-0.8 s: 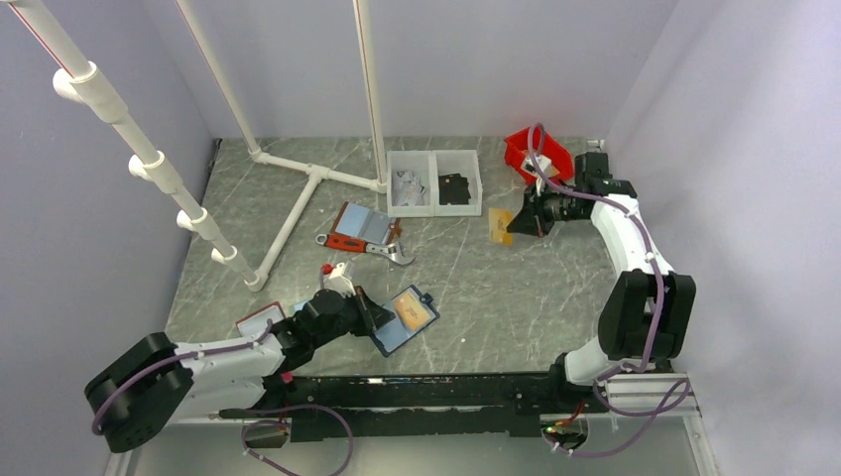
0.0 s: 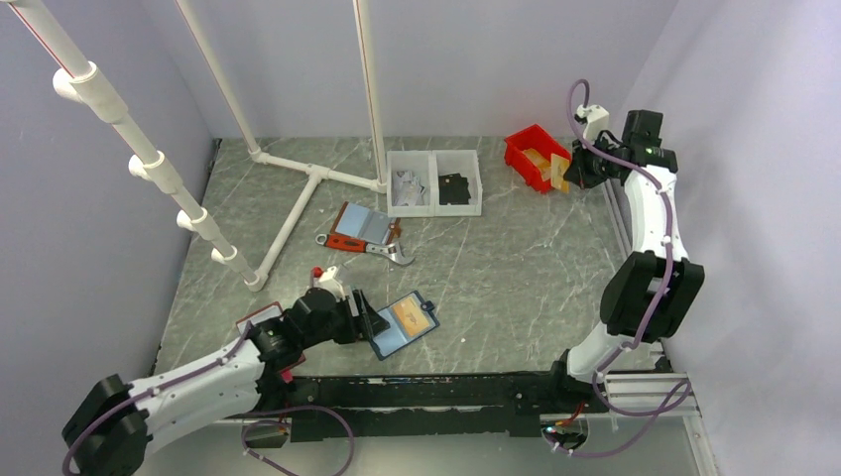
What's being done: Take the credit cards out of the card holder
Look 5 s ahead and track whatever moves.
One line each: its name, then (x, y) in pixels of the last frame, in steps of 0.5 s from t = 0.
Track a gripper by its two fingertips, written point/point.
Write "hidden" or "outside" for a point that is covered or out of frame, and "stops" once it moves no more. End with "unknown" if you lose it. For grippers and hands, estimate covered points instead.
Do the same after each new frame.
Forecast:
orange credit card: (560, 172) (566, 159) (568, 152) (561, 155) (540, 151) (541, 162) stops
robot's left gripper: (366, 327)/(388, 323) (348, 318)/(378, 315) (343, 311)/(375, 311) (342, 305)/(372, 305) (345, 304)/(376, 304) (348, 305)/(378, 305) (350, 305)/(379, 305) (362, 303)/(391, 303) (376, 307)/(403, 306) (396, 309)/(421, 306) (403, 290)/(432, 292)
robot's right gripper: (565, 177)/(565, 177) (572, 161)/(573, 161) (574, 154)/(574, 154) (564, 159)/(564, 159) (544, 156)/(544, 155) (547, 156)/(556, 153) (544, 160)/(557, 156) (525, 208)/(539, 199) (508, 260)/(525, 239) (511, 256)/(529, 234) (520, 252)/(540, 231)

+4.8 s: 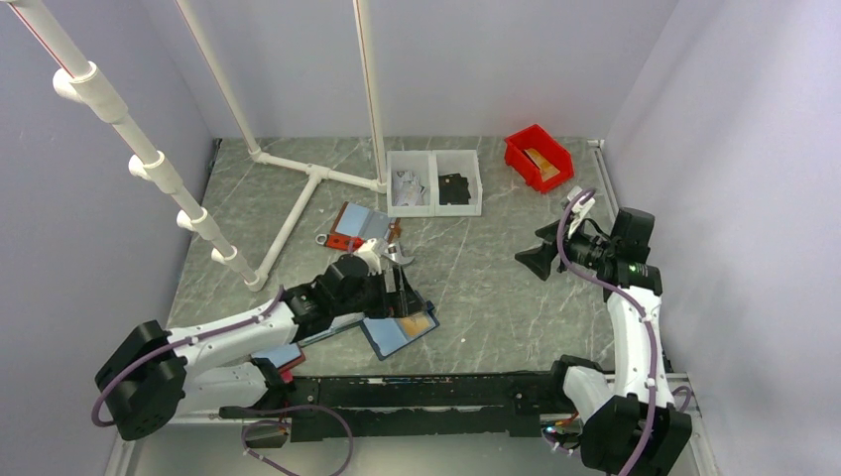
robot's left gripper: (398, 307)/(425, 306) (387, 233)/(417, 239) (360, 231)/(391, 243) (361, 231)/(391, 245) (353, 227)/(385, 240) (350, 225)/(382, 238) (348, 224)/(381, 237) stops
robot's right gripper: (516, 254)/(535, 232) (523, 251)/(544, 231) (525, 251)/(545, 232) (530, 248)/(554, 229) (538, 237)/(564, 228) (545, 225)/(573, 219) (546, 220)/(573, 216) stops

